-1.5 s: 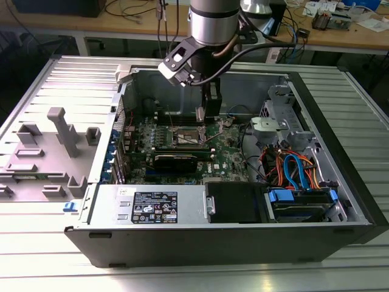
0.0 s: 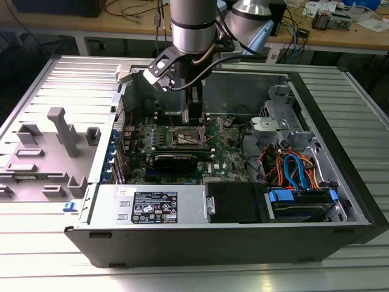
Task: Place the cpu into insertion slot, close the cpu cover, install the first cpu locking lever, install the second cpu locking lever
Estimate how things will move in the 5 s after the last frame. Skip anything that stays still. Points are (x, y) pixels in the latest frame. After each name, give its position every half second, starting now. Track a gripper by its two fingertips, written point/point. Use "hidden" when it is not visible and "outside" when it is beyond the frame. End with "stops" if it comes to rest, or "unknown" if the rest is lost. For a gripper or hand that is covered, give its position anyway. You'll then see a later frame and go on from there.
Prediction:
silver CPU chip: (193, 117) (192, 117) (192, 118) (191, 119) (190, 120) (189, 122) (189, 123) (189, 124) (189, 126) stops
gripper: (194, 123)/(192, 110) (193, 124)/(192, 110) (193, 124)/(192, 111) (192, 125)/(191, 112) (191, 126)/(190, 114) (190, 127)/(189, 114) (189, 128)/(189, 115) (189, 128)/(189, 115) (189, 131)/(188, 118) (189, 134)/(188, 121) (189, 135)/(188, 123)

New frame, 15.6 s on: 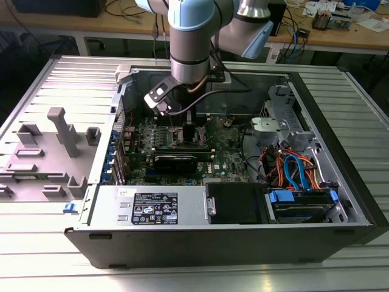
gripper: (188, 142)/(187, 128) (188, 138)/(187, 128) (188, 132)/(188, 130) (188, 130)/(188, 130) stops

